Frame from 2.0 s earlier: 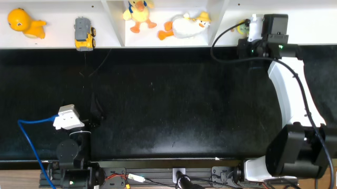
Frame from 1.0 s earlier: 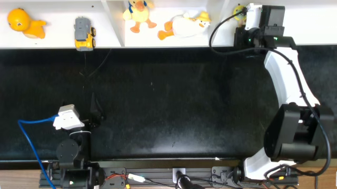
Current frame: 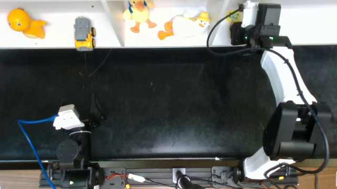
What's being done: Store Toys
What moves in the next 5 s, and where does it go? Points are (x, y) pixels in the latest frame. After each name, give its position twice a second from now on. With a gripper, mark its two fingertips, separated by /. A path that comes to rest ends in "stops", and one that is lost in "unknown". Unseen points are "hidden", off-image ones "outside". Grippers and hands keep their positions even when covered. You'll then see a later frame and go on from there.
robot's right gripper: (231, 29)/(239, 28) (231, 44)/(250, 43) (234, 77)/(264, 78) (243, 80)/(273, 87) (289, 84)/(316, 102) (307, 90)/(327, 113) (314, 89)/(326, 115) (309, 91)/(318, 117) (303, 90)/(311, 114) (291, 83)/(301, 106) (288, 87)/(297, 109)

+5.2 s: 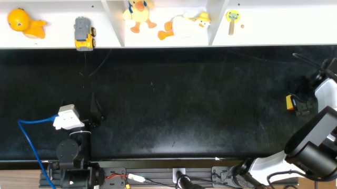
multicolored puzzle cube: (296, 101) (296, 101) (295, 101) hidden hidden (310, 31) (303, 20) (303, 12) (297, 16) (292, 23) (288, 26)
robot's right gripper: (288, 90)/(296, 110) (290, 94)/(296, 107) (291, 97)/(296, 106) (304, 87)/(311, 95) (288, 63)/(300, 65) (294, 34)/(307, 34) (293, 23)/(305, 22) (296, 12)/(309, 10) (286, 18)/(298, 16) (284, 25)/(295, 23) (280, 27)/(291, 26)

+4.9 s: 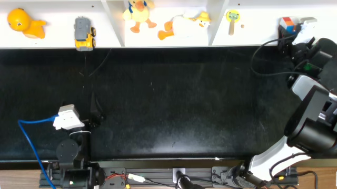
robot's right gripper: (281, 27)/(291, 25) (278, 28)/(292, 26) (272, 30)/(296, 28) (281, 37)/(308, 39) (268, 57)/(297, 58) (227, 65)/(255, 57) (218, 70)/(244, 65) (218, 70)/(244, 62) (222, 96)/(251, 86) (226, 102)/(255, 98) (228, 99)/(255, 98)

